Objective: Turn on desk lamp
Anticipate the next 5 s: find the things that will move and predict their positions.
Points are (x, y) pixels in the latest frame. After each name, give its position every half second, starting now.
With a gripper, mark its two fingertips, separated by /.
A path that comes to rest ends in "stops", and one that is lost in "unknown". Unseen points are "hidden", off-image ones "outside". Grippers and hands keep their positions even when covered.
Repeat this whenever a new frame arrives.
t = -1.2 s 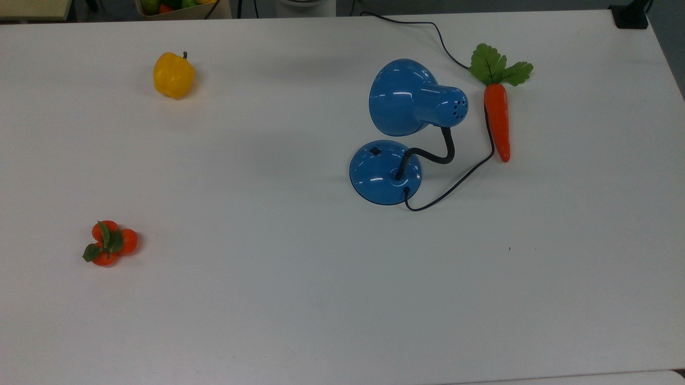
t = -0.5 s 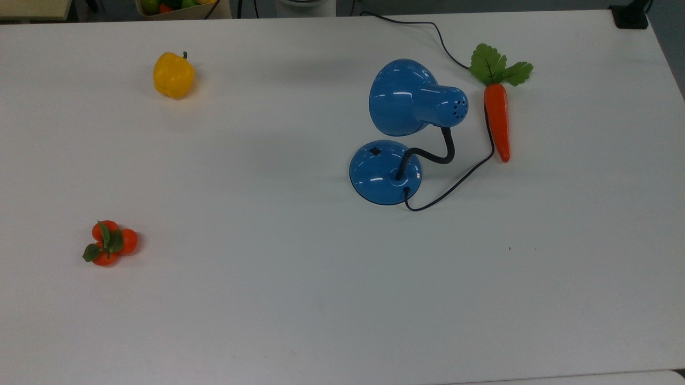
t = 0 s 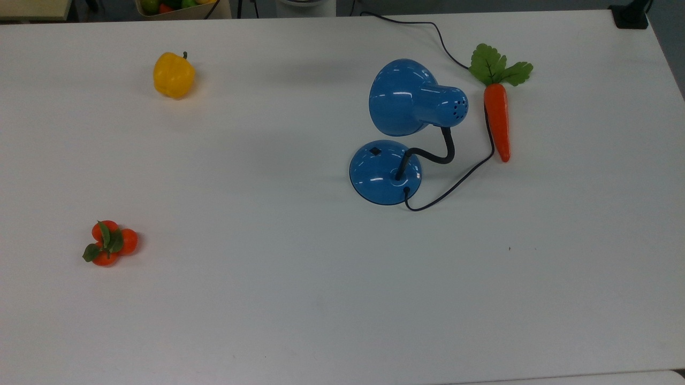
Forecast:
gripper: outside (220, 7)/(233, 7) (257, 26)/(257, 26) (307, 70)/(307, 70) (336, 109)/(337, 109) (357, 136)/(357, 136) (365, 144)/(365, 144) (368, 151)/(368, 151) (371, 152)/(371, 152) (374, 155)/(375, 155) (376, 155)/(376, 155)

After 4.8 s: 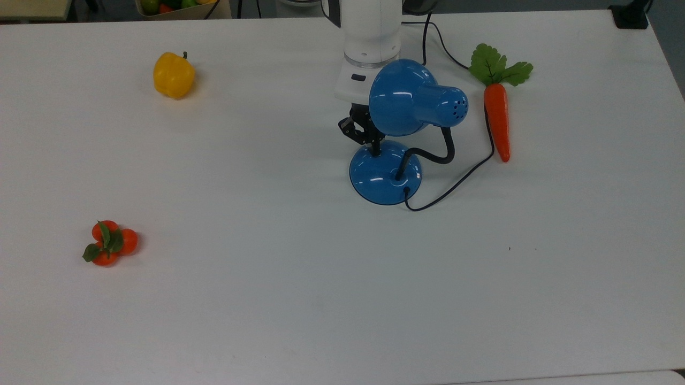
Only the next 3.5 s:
gripper: (375, 155)/(375, 155) (376, 155)/(376, 155) (377, 157)/(377, 157) (376, 156)/(377, 156) (354, 126)/(354, 126) (291, 59)/(291, 59) (235, 18)/(252, 21) outside/(258, 7)

